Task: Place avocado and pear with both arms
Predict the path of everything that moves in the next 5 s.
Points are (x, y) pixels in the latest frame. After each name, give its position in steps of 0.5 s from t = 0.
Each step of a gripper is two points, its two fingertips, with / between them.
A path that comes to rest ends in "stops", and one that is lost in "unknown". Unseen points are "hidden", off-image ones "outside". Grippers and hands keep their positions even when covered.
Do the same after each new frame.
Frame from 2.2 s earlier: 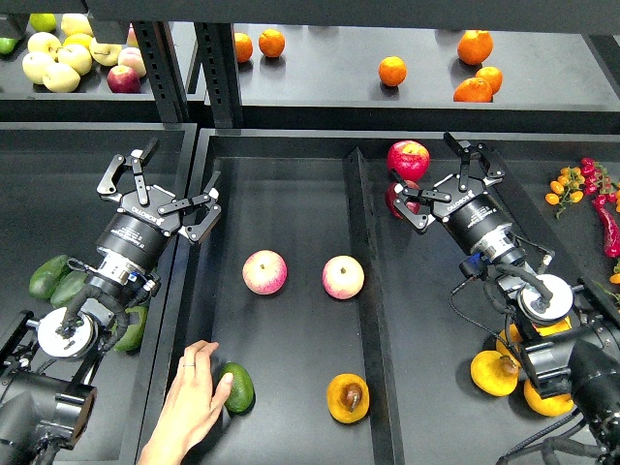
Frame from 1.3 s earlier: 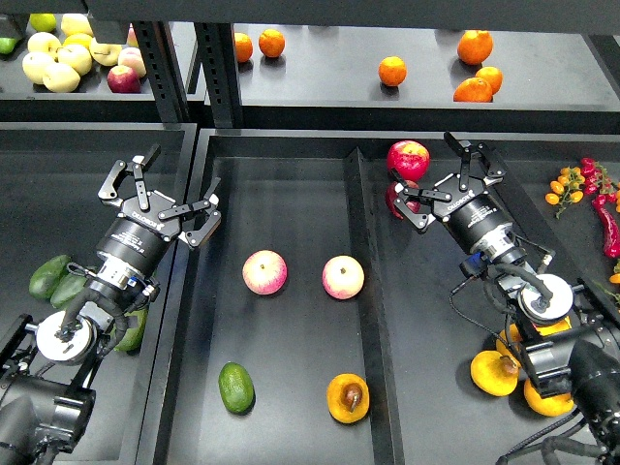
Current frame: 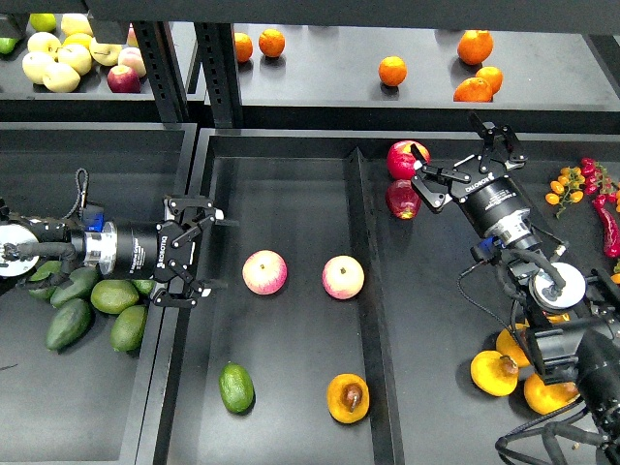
green avocado: (236, 387) (236, 387) (236, 387) (236, 387) (236, 387) (237, 388) (240, 388) (246, 380) (220, 334) (165, 290) (112, 304)
left gripper: (236, 224)/(226, 285) (245, 338)/(206, 381) (254, 365)/(212, 399) (259, 364)/(215, 396) (261, 369)/(219, 400) (263, 377)/(223, 407) (260, 380)/(229, 405) (261, 373)/(235, 393) (234, 326)/(211, 348) (180, 279)/(158, 304) (127, 292)/(103, 317)

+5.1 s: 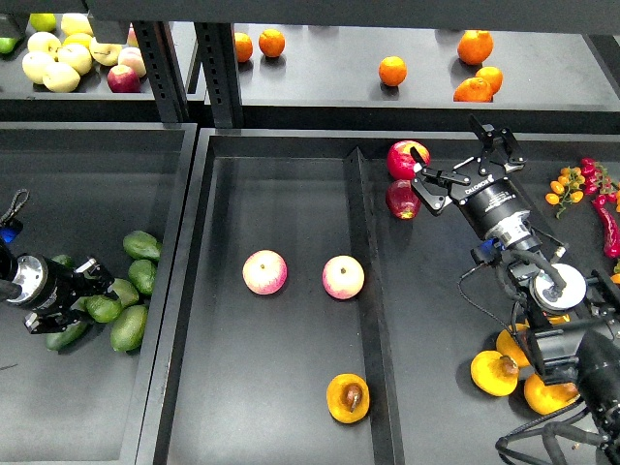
green avocado: (100, 307) (104, 319) (101, 351) (100, 370) stops
left gripper: (115, 295)/(90, 320) (117, 307)/(92, 331) (130, 240)/(103, 290) (182, 174)/(175, 236) (212, 129)/(244, 183) (147, 124)/(203, 165) (135, 127)/(194, 164) (132, 131)/(191, 166) (133, 136)/(192, 170) stops
right gripper: (471, 116)/(412, 148) (471, 116)/(412, 148) (470, 116)/(411, 149) (467, 117)/(409, 150) (465, 116)/(407, 150) (453, 120)/(398, 158) (384, 140)/(359, 196) (328, 196)/(335, 257) (326, 277)/(357, 325) (349, 315)/(388, 357) (362, 324)/(399, 368)

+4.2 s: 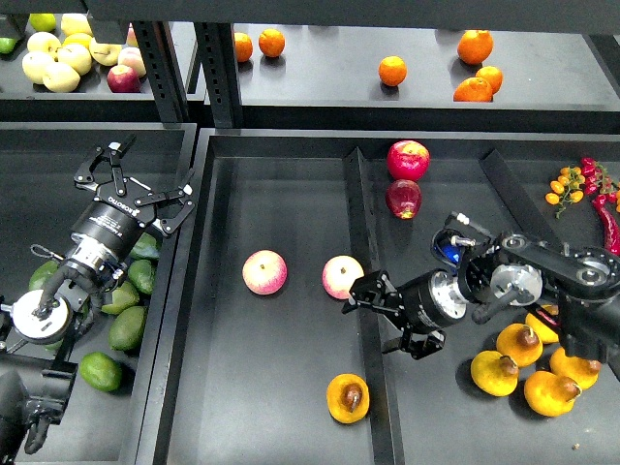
yellow pear with brown top: (348, 398) (348, 398) (348, 398) (348, 398) (348, 398) (349, 399) (349, 402) (347, 401) (334, 351) (417, 314) (437, 341)
left gripper: (134, 137)/(193, 171) (135, 139)/(194, 173) (136, 141)/(195, 175) (146, 139)/(204, 178) (146, 140)/(204, 177) (148, 142)/(205, 179) (148, 143)/(205, 180) (148, 145)/(204, 183) (148, 149)/(204, 186) (153, 151)/(207, 188) (155, 151)/(209, 189)
right gripper: (343, 311)/(383, 351) (355, 319)/(393, 362) (368, 328)/(404, 374) (345, 364)/(382, 408) (341, 374)/(377, 416) (349, 386)/(369, 412) (350, 393)/(363, 413) (348, 392)/(361, 412) (341, 341)/(349, 362) (425, 304)/(431, 323) (441, 332)/(449, 350)

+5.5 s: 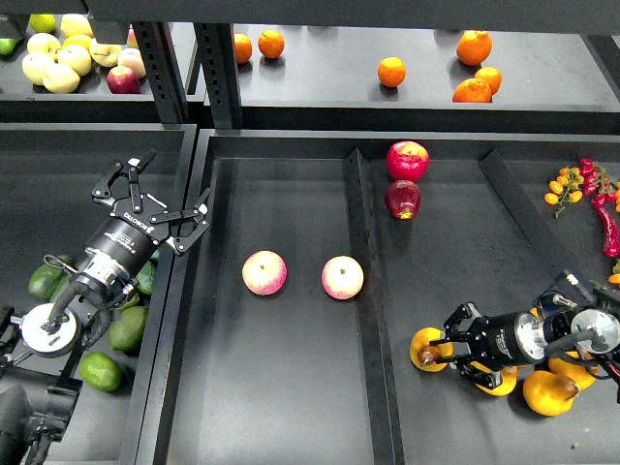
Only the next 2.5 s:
left gripper: (155, 151)/(209, 189) (156, 151)/(210, 189) (157, 150)/(212, 190) (167, 149)/(220, 189) (180, 140)/(231, 177) (190, 141)/(237, 182)
right gripper: (430, 342)/(438, 360) (434, 299)/(445, 341) (489, 178)/(467, 231) (467, 176)/(432, 223) (440, 165)/(394, 199) (455, 171)/(408, 203)

